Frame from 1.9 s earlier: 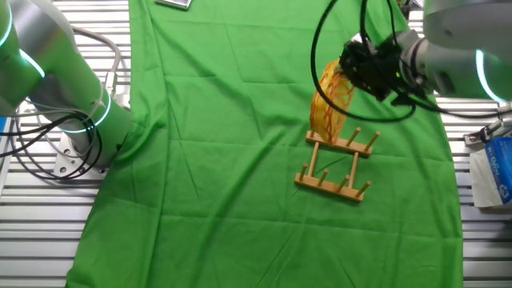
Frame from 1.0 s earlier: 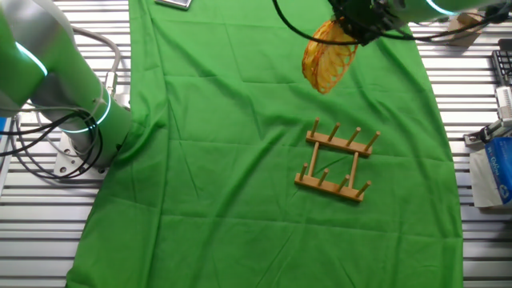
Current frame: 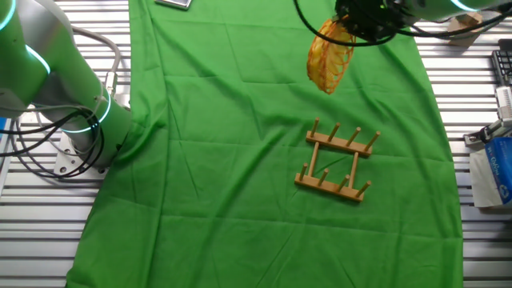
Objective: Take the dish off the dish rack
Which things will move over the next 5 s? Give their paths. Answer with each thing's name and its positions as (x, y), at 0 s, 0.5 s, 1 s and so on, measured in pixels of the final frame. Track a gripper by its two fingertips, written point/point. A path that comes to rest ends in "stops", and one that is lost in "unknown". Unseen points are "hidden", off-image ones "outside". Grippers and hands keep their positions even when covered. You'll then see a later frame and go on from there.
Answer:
yellow wicker basket: (331, 55) (332, 53) (334, 44) (332, 42) (336, 42) (340, 42) (339, 44) (339, 44) (336, 39) stops
gripper: (336, 21)/(337, 22) (334, 20)/(335, 21) (334, 8)/(334, 9) (332, 7)/(332, 8) (336, 11)/(337, 12) (341, 12)/(341, 13) (339, 13)/(339, 14) (338, 13)/(339, 14) (336, 9)/(337, 10) (332, 4)/(333, 5) (333, 5)/(333, 6)

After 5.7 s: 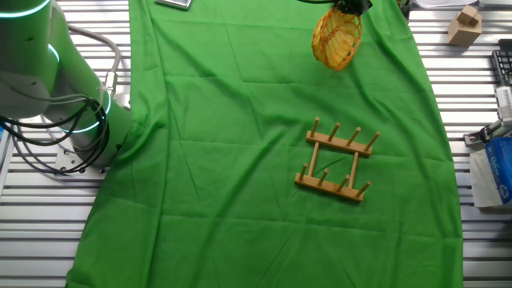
yellow wicker basket: (337, 37) (338, 37) (336, 38) (330, 40) (318, 37) stops
gripper: (334, 8)/(335, 9) (335, 9)/(336, 9) (335, 9)/(336, 10) (334, 9)/(336, 11) (330, 6)/(340, 17) (331, 15)/(337, 21) (333, 20)/(333, 20) (332, 20)/(332, 20) (333, 20)/(333, 20) (340, 34)/(340, 34) (355, 56)/(355, 56)

